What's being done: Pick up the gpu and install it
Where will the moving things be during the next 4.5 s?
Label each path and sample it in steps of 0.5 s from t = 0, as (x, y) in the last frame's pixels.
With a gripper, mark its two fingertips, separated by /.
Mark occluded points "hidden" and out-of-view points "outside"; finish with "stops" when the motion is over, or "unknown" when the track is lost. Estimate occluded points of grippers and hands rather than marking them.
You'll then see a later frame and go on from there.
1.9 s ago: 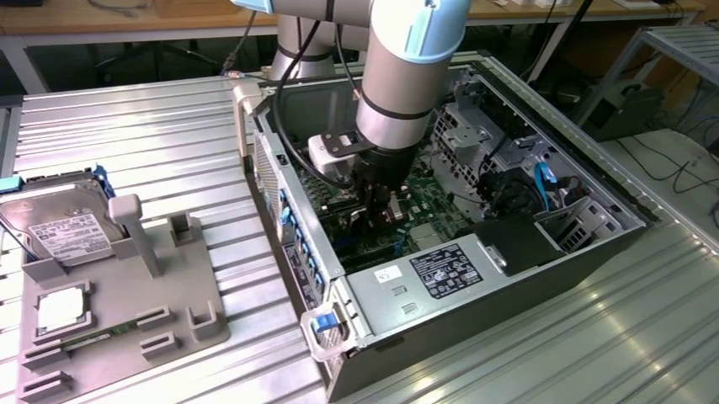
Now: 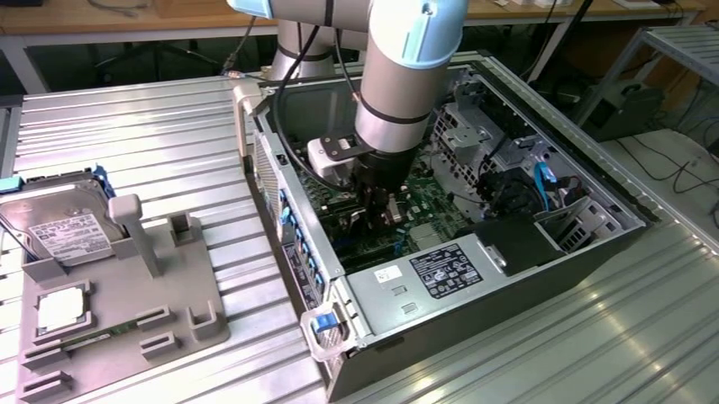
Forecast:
gripper: (362, 219)/(367, 229) (362, 219)/(367, 229) (361, 218)/(367, 229) (362, 213)/(369, 226) (364, 207)/(371, 220) (366, 198)/(373, 212) (368, 191)/(375, 205) (368, 192)/(375, 204) (371, 197)/(372, 198) (372, 198)/(372, 198)

